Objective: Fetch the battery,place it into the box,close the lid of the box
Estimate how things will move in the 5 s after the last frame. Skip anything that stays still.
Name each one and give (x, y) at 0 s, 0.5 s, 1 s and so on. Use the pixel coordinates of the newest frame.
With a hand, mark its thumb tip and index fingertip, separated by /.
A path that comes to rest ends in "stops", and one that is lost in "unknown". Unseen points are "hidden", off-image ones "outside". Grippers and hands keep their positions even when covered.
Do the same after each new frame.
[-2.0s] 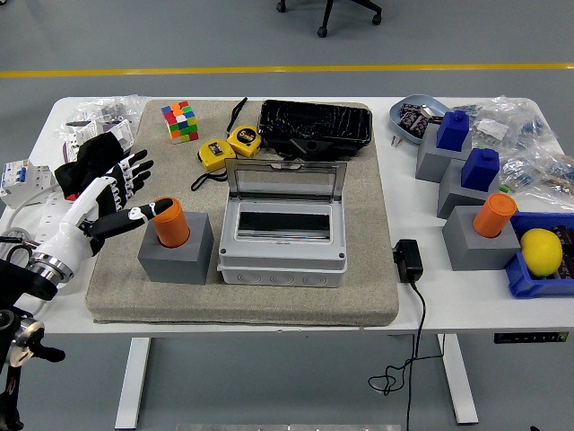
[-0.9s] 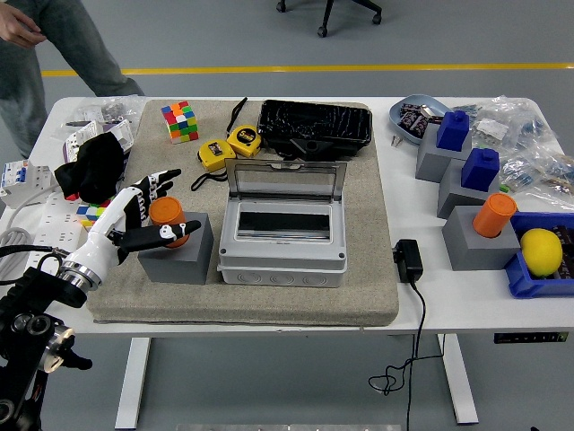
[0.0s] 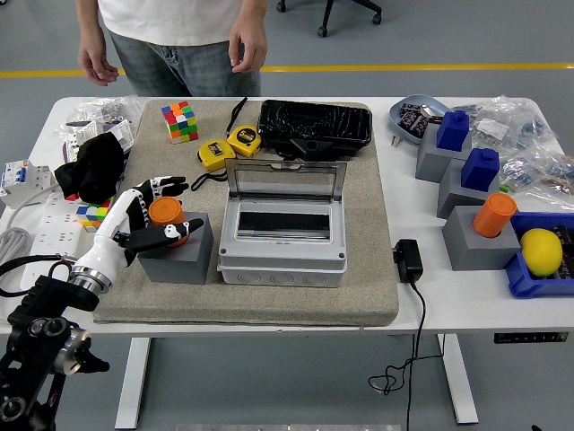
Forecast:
orange cylindrical battery: (170, 223) (170, 224) (166, 227) (157, 224) (151, 212) (159, 182) (209, 182) (290, 235) (303, 229) (302, 206) (295, 203)
left robot hand: (203, 222)/(185, 180) (203, 219)/(185, 193) (208, 220)/(187, 219) (199, 210)/(177, 217) (193, 192)/(169, 200) (210, 170)/(180, 167) (272, 193)/(237, 162) (352, 271)/(328, 209) (361, 264)/(343, 204) (358, 236)/(341, 180) (353, 231)/(333, 177)
human hand on the left: (103, 75)/(116, 76) outside (218, 27)/(221, 31) (212, 32)/(216, 36) (210, 33)/(215, 37) stops
human hand on the right: (233, 62)/(235, 70) (274, 165)/(272, 185) stops

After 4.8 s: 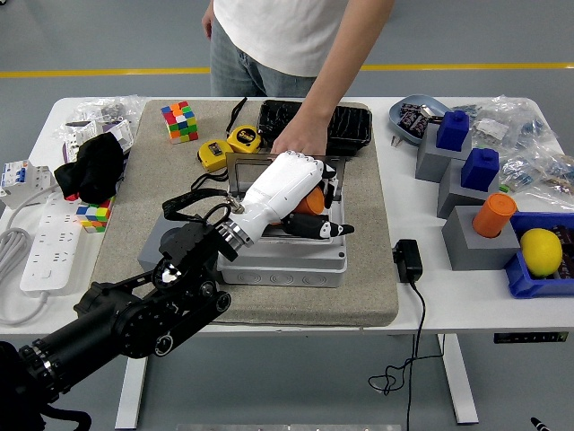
orange cylindrical battery: (297, 201) (293, 206) (291, 207) (297, 222) (303, 223) stops
left robot hand: (353, 229)/(335, 175) (352, 233)/(330, 180) (351, 235)/(328, 181) (348, 238)/(340, 185) (346, 247)/(330, 213) (350, 205)/(341, 209) (307, 133)/(301, 131) (283, 110)/(268, 88) (297, 160)/(268, 122) (302, 184)/(273, 156) (302, 198)/(277, 165)

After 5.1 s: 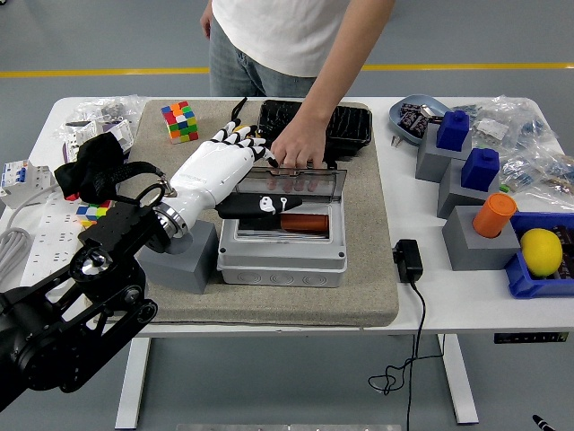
transparent hinged box lid: (285, 184) (285, 189) (285, 203) (283, 218) stops
left robot hand: (301, 200)/(277, 165) (300, 221)/(278, 176) (299, 250)/(279, 200) (291, 247)/(276, 201) (249, 149)/(251, 131) (81, 64)/(132, 66) (0, 135)/(56, 85) (0, 138)/(39, 80) (0, 136)/(33, 76) (0, 132)/(39, 79) (0, 125)/(48, 80)
human hand on the left: (205, 34)/(211, 39) (203, 32)/(208, 37) (197, 23)/(201, 28) outside outside outside outside outside outside outside outside
human hand on the right: (273, 167)/(271, 188) (270, 166)/(271, 187) (269, 166)/(271, 187) (251, 149)/(255, 166) (154, 58)/(176, 56) outside outside outside outside outside outside

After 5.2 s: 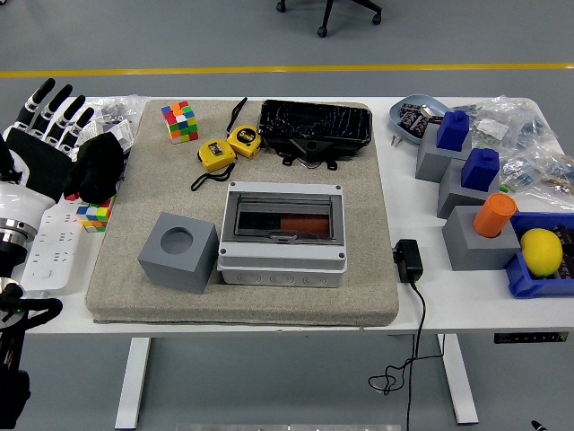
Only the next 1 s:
left robot hand: (0, 121)/(52, 80) (0, 106)/(62, 82) (6, 83)/(73, 84)

